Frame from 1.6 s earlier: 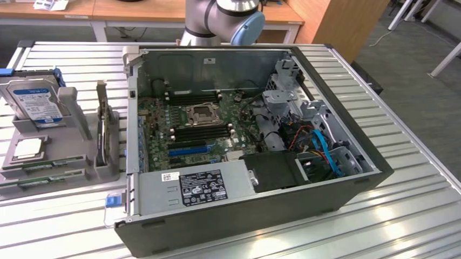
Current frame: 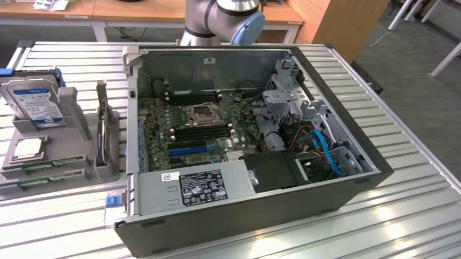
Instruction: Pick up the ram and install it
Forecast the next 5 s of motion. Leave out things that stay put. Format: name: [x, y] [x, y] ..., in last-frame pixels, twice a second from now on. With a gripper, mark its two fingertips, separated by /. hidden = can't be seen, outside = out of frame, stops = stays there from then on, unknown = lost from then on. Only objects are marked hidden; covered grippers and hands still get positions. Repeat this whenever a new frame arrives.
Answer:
black robot gripper: outside outside [2, 86]/[0, 93] [4, 87]/[1, 94] [5, 88]/[1, 95] [6, 89]/[2, 96] [7, 90]/[3, 96] [8, 91]/[4, 97] stops

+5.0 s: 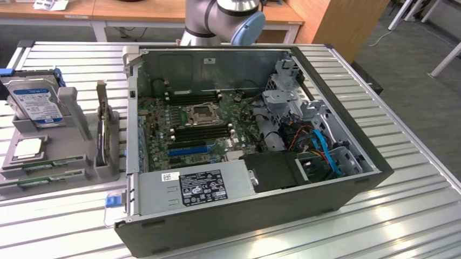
black robot gripper: [9, 94]/[5, 100] [10, 94]/[6, 101] [10, 95]/[6, 101] [11, 95]/[7, 102] [11, 95]/[7, 102] [11, 95]/[7, 102] [12, 95]/[7, 104] [14, 97]/[9, 106] [15, 99]/[10, 107] [17, 101]/[12, 110] [19, 104]/[14, 113]

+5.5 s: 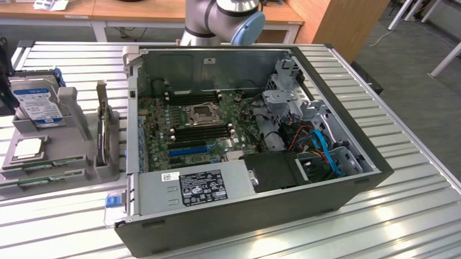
black robot gripper: [20, 105]/[15, 114] [21, 107]/[16, 116] [22, 109]/[18, 118] [23, 111]/[19, 119] [24, 112]/[20, 121] [25, 113]/[21, 122] [25, 114]/[21, 123] stops

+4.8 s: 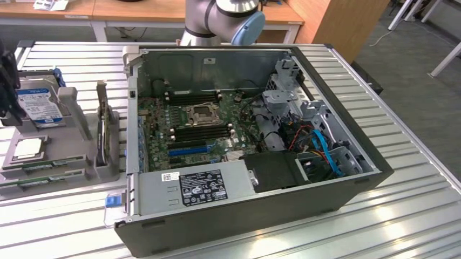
black robot gripper: [27, 116]/[22, 124] [28, 117]/[23, 126] [29, 118]/[24, 128] [30, 120]/[25, 129] [30, 121]/[25, 130] [31, 122]/[26, 130] [31, 122]/[27, 131] stops

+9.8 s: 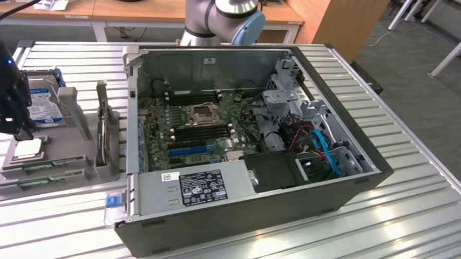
black robot gripper: [37, 131]/[32, 140] [37, 131]/[32, 140] [37, 132]/[32, 142] [36, 134]/[31, 143] [35, 136]/[30, 145] [35, 137]/[31, 147] [35, 138]/[31, 147] [37, 140]/[33, 150] stops

